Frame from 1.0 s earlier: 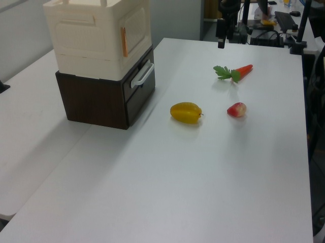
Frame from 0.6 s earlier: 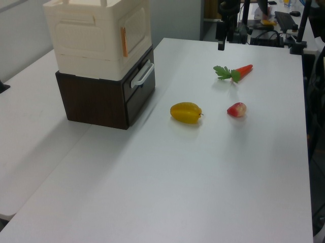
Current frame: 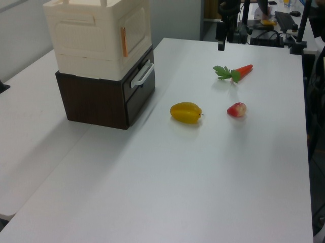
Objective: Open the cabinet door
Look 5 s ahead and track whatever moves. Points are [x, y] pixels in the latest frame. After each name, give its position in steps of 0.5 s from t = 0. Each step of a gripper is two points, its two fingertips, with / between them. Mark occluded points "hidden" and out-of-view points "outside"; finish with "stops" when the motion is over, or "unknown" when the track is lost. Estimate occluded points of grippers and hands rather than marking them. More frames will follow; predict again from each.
cream cabinet door with orange handle: [134, 30] [134, 30] [134, 30] [134, 30] [134, 30] [134, 30] [134, 30] [134, 30] [134, 30] [135, 30] [141, 31]
gripper: [230, 43]/[221, 51] [229, 43]/[221, 51] [218, 40]/[211, 48] [198, 31]/[191, 38] [170, 27]/[163, 34] [145, 36]/[138, 43] [131, 35]/[124, 42] [127, 35]/[121, 40] [124, 38]/[123, 39] [125, 38]/[124, 39] [137, 37]/[136, 39]

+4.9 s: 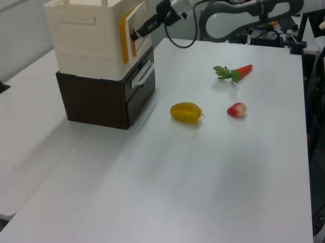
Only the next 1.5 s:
cream cabinet door with orange handle: [138, 30] [156, 29] [173, 25] [179, 22]
gripper: [134, 37]/[132, 38] [173, 37]/[171, 39] [214, 34]/[205, 42] [226, 32]/[216, 41]

